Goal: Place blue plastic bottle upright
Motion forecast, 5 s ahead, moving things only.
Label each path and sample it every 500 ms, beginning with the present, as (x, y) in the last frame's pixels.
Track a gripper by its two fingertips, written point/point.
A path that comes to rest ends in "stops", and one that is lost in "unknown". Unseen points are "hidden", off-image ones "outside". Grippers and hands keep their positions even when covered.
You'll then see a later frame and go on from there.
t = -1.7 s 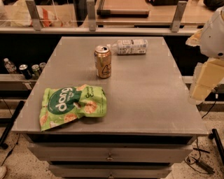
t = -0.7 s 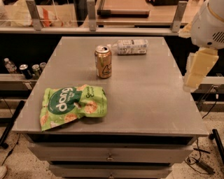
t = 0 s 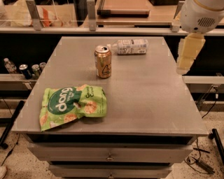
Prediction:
robot gripper: (181, 73)/(173, 28) (173, 67)/(170, 27) (163, 61)/(163, 26) (153, 54)/(154, 26) (143, 51)/(144, 27) (137, 52)/(139, 29) (133, 53)/(135, 31) (130, 54)/(132, 34) (128, 55)/(130, 35) (126, 56)/(128, 36) (127, 57)/(128, 37)

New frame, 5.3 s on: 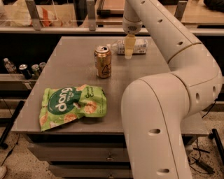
clear plastic bottle: (129, 47) (129, 47) (129, 47) (129, 47) (129, 47) (129, 48) (130, 49) (131, 46) (134, 42) (135, 37) (134, 33)
robot gripper: (128, 58)/(129, 38) (130, 59)/(131, 39) (132, 60)/(132, 40) (132, 60)/(132, 40) (132, 60)/(132, 41) (130, 57)/(131, 45) (131, 56)/(131, 46) (133, 53)/(132, 43) (135, 49)/(134, 38) (136, 45)/(135, 34) (135, 41)/(133, 30)

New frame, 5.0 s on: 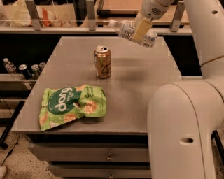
clear plastic bottle: (134, 33) (132, 31) (132, 28) (134, 26) (138, 21) (137, 24) (133, 30) (133, 30) (133, 29) (135, 29) (136, 29)
robot gripper: (135, 41)/(133, 30) (131, 39)/(131, 28) (130, 36)/(131, 26) (131, 35)/(133, 24) (134, 29)/(136, 19) (132, 33)/(134, 23) (129, 38)/(132, 28) (129, 38)/(132, 27) (129, 38)/(133, 27) (130, 38)/(134, 27) (131, 38)/(135, 27)

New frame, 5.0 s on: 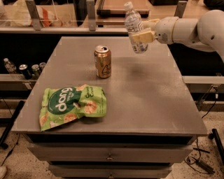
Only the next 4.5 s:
clear plastic bottle: (136, 29) (134, 29) (134, 29) (135, 31) (135, 33) (136, 35) (135, 37) (138, 36) (139, 36) (140, 36)
robot gripper: (131, 38)/(135, 27) (129, 38)/(133, 27) (128, 37)/(133, 27) (129, 38)/(134, 28) (129, 40)/(135, 31) (130, 42)/(135, 33) (130, 44)/(135, 35) (130, 45)/(140, 34) (128, 49)/(151, 31) (130, 49)/(152, 31)

